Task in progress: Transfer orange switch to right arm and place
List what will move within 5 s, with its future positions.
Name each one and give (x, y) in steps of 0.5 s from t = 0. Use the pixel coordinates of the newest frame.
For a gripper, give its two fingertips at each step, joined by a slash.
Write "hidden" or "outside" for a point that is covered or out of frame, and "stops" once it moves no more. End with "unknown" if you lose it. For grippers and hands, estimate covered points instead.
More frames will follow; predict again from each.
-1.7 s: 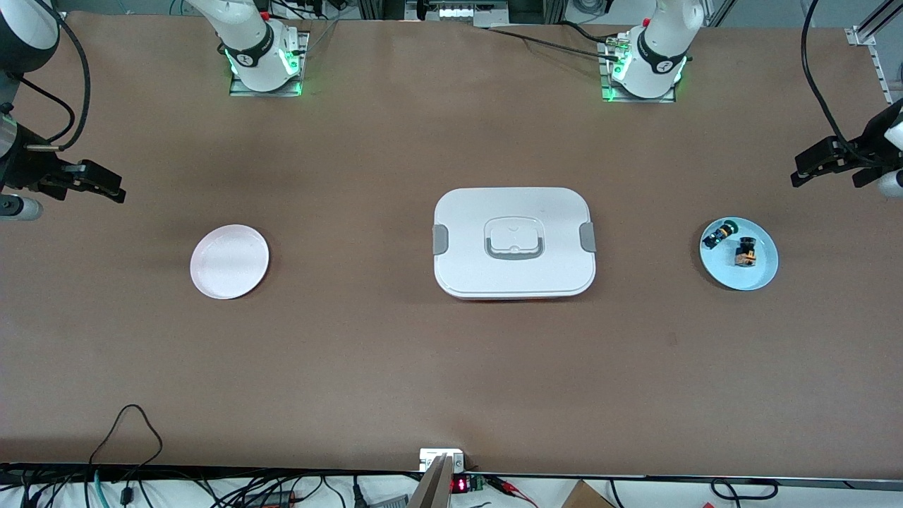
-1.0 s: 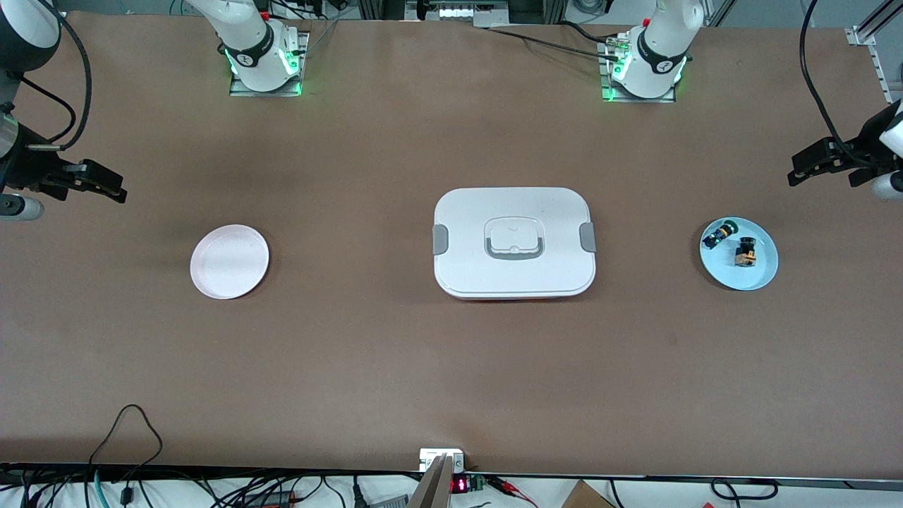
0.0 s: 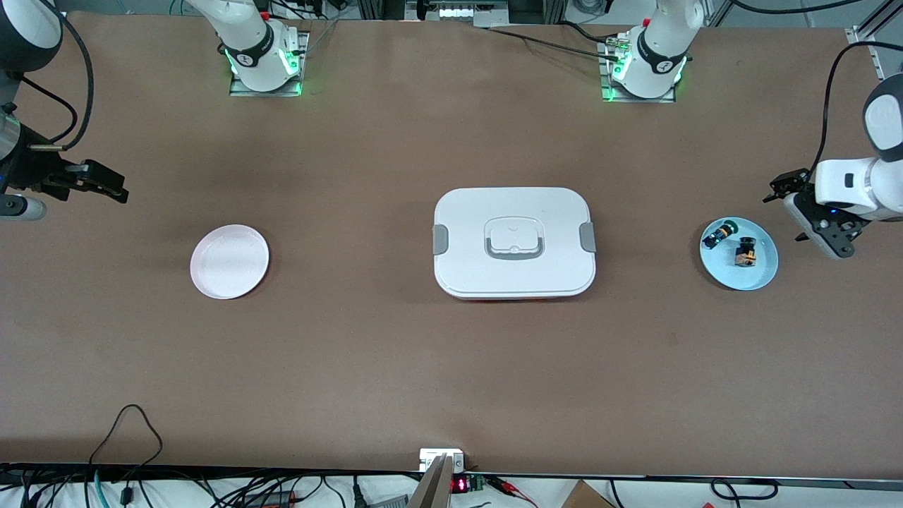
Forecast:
orange and black switch: (745, 251) (745, 251) (745, 251) (745, 251) (745, 251) (745, 251) (745, 251) (744, 253) (739, 255) (700, 255) (662, 255)
robot's left gripper: (767, 201)/(797, 236) (766, 220)/(772, 259) (759, 234)/(757, 270) (758, 238)/(755, 272) (758, 237)/(754, 271) (754, 239)/(751, 273) (753, 240)/(749, 273) (750, 243)/(748, 272) (749, 245)/(747, 271) (744, 246)/(744, 272) (682, 244)/(683, 272)
robot's right gripper: (69, 196)/(123, 198) (72, 197)/(126, 199) (74, 198)/(127, 200) (74, 198)/(128, 200) (75, 198)/(128, 200) (78, 199)/(131, 201) (81, 201)/(134, 203) (82, 199)/(135, 201) (126, 200)/(176, 197) (194, 206)/(230, 200) (255, 208)/(275, 200)

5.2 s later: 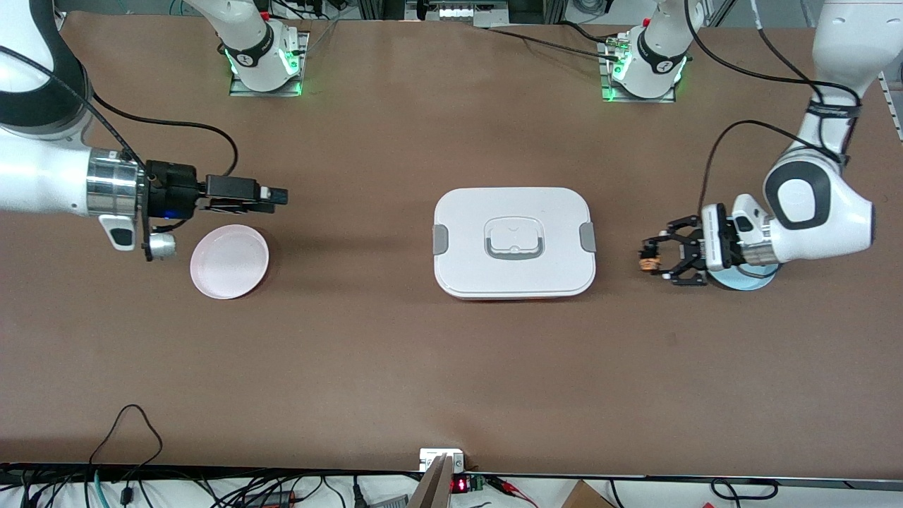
orange and black switch: (649, 255) (580, 246) (511, 236) (469, 227) (448, 224) (442, 227) stops
robot's left gripper: (651, 243)/(653, 273) (560, 233)/(565, 268) (503, 219)/(512, 259) (463, 211)/(472, 251) (443, 208)/(453, 248) (436, 210)/(447, 250) stops
robot's right gripper: (274, 207)/(286, 198) (340, 213)/(340, 204) (361, 215)/(347, 209) (406, 210)/(391, 208) (422, 211)/(411, 211) (428, 213)/(425, 211) (433, 229)/(431, 229) (439, 229)/(436, 229) (444, 229)/(442, 228) (450, 233)/(448, 232) (451, 233)/(449, 232)

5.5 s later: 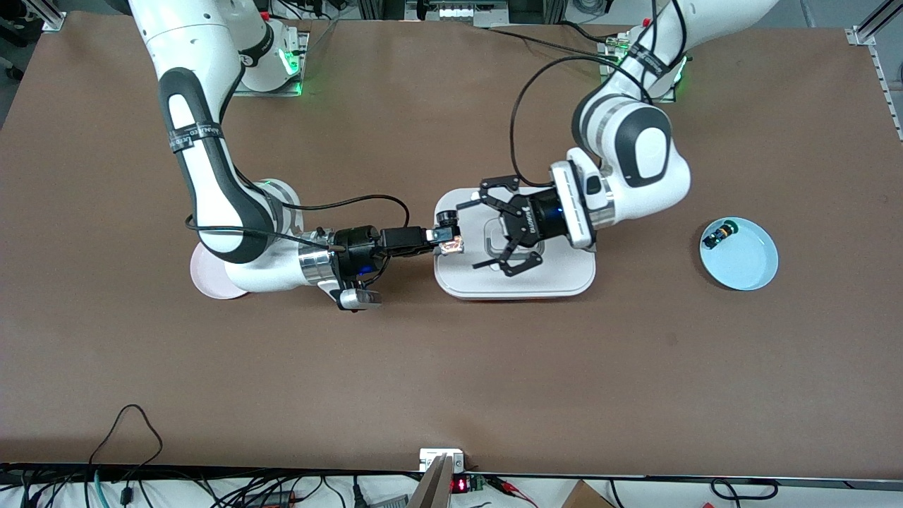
orange and black switch: (449, 233) (398, 246) (349, 256) (314, 248) (257, 257) (219, 267) (229, 266) stops
robot's left gripper: (457, 212)/(472, 266) (543, 237)/(560, 288) (654, 244)/(668, 291) (731, 229)/(753, 270) (785, 211)/(823, 241) (788, 193)/(837, 213) (763, 188)/(819, 192) (778, 190)/(836, 192) (782, 191)/(839, 192) (785, 196)/(843, 196) (785, 200)/(842, 199)
robot's right gripper: (457, 235)/(454, 232) (427, 250)/(425, 246) (353, 260)/(354, 254) (312, 252)/(317, 242) (248, 259)/(254, 246) (212, 276)/(214, 261) (227, 277)/(228, 263) (229, 272)/(231, 252) (190, 282)/(209, 245) (175, 254)/(214, 235) (155, 204)/(198, 200)

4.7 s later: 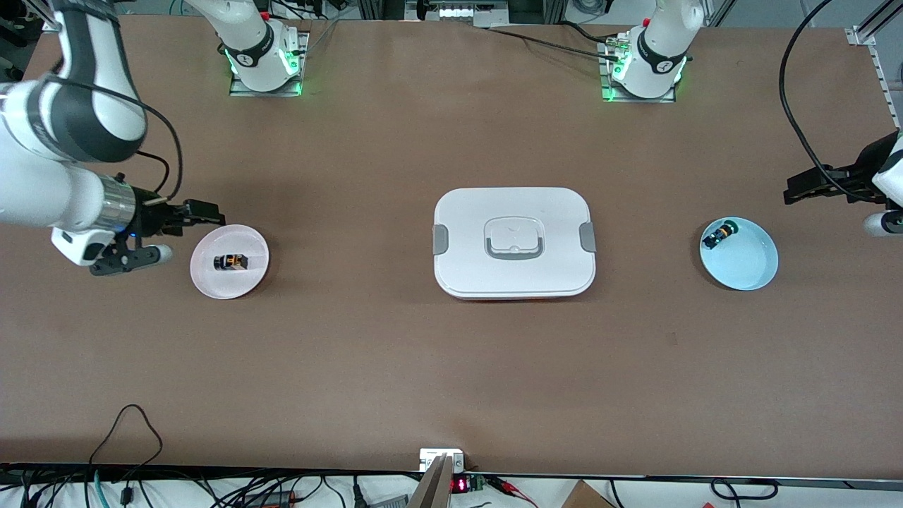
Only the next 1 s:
robot's right gripper: (181, 231)/(221, 222) (114, 202)/(166, 199) (56, 211)/(112, 214)

